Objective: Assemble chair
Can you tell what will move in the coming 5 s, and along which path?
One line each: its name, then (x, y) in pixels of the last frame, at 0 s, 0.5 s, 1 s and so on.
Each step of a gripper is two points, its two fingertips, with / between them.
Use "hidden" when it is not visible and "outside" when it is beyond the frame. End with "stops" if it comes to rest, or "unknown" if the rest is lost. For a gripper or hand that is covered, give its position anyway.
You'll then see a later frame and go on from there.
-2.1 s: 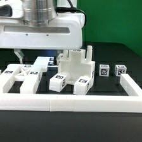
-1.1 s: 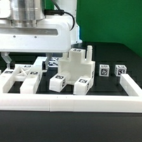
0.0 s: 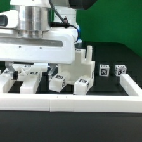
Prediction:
white chair backrest with cross brace: (21, 77) (21, 77) (21, 77) (21, 77) (21, 77) (21, 77) (21, 70) (20, 48) (24, 45) (31, 41) (48, 37)
gripper: (17, 78)/(44, 80) (18, 78)/(45, 78) (19, 81)/(45, 81) (16, 86)/(42, 87) (15, 89)/(40, 90) (23, 89)/(34, 90) (24, 81)/(35, 81) (23, 53)/(35, 53) (23, 51)/(35, 50) (28, 43)/(39, 43) (38, 37)/(48, 37)

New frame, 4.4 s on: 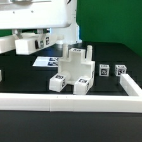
white chair backrest with cross brace: (28, 42) (44, 37) (61, 33) (67, 33) (69, 33) (73, 33) (75, 34) (76, 36) (77, 37) (78, 39) (78, 39)
gripper: (26, 46)/(37, 46) (38, 37)/(48, 37) (56, 37)/(67, 37) (65, 40)/(75, 40) (71, 41)/(83, 42) (75, 41)/(87, 42) (82, 42)/(94, 43) (82, 39)/(94, 39) (84, 40)/(96, 41) (84, 42)/(96, 42) (83, 43)/(94, 43)

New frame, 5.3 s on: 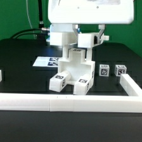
gripper: (82, 43)/(94, 43) (83, 43)/(94, 43) (83, 43)/(94, 44) (83, 44)/(94, 44) (83, 43)/(95, 44) (84, 44)/(95, 44) (84, 43)/(96, 43) (82, 44)/(93, 44) (83, 44)/(94, 44) (86, 45)/(97, 45) (85, 45)/(96, 45)

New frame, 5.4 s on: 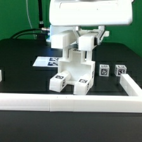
white chair backrest with cross brace: (79, 38) (80, 39) (82, 39) (81, 38) (80, 39) (79, 39) (79, 41) (78, 45) (77, 50) (76, 52) (75, 53)
white chair seat with two legs: (74, 72) (74, 72) (74, 72) (74, 72) (74, 72) (75, 72) (75, 72) (74, 72) (73, 71) (72, 71) (71, 70)
gripper: (83, 44)/(94, 44) (85, 45)/(96, 45) (87, 45)/(98, 46) (85, 44)/(96, 44) (83, 44)/(94, 45) (84, 45)/(95, 45) (83, 46)/(94, 47) (82, 49)/(93, 50) (80, 58)/(91, 59) (78, 61)/(89, 62) (76, 61)/(90, 62)

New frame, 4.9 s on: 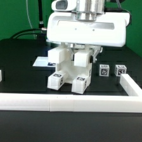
white chair seat with two legs: (71, 70) (70, 70) (68, 71) (67, 71) stops
gripper: (78, 61)/(89, 62) (70, 60)/(94, 63) (66, 62)/(90, 65) (60, 54)/(86, 57) (58, 42)/(84, 43) (53, 41)/(78, 41) (52, 38)/(77, 38) (52, 38)/(67, 37) (50, 40)/(63, 38) (49, 42)/(61, 39) (50, 46)/(63, 43)

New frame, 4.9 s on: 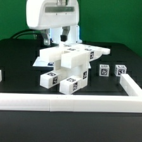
white chair backrest with cross brace: (74, 54) (74, 54) (77, 54) (82, 57) (85, 58) (91, 60) (95, 62) (99, 63) (100, 64) (102, 65) (103, 65)
white chair seat with two legs: (67, 71) (67, 71) (68, 71) (73, 74) (74, 75) (77, 78) (81, 80) (82, 80) (82, 81) (83, 82) (83, 82)
gripper: (49, 43)/(62, 41) (54, 52)/(67, 48) (59, 53)/(73, 50) (62, 56)/(76, 52) (62, 56)/(77, 52) (71, 58)/(90, 55) (70, 58)/(90, 55) (73, 55)/(96, 53) (76, 58)/(100, 56) (73, 51)/(96, 50) (87, 49)/(109, 47)

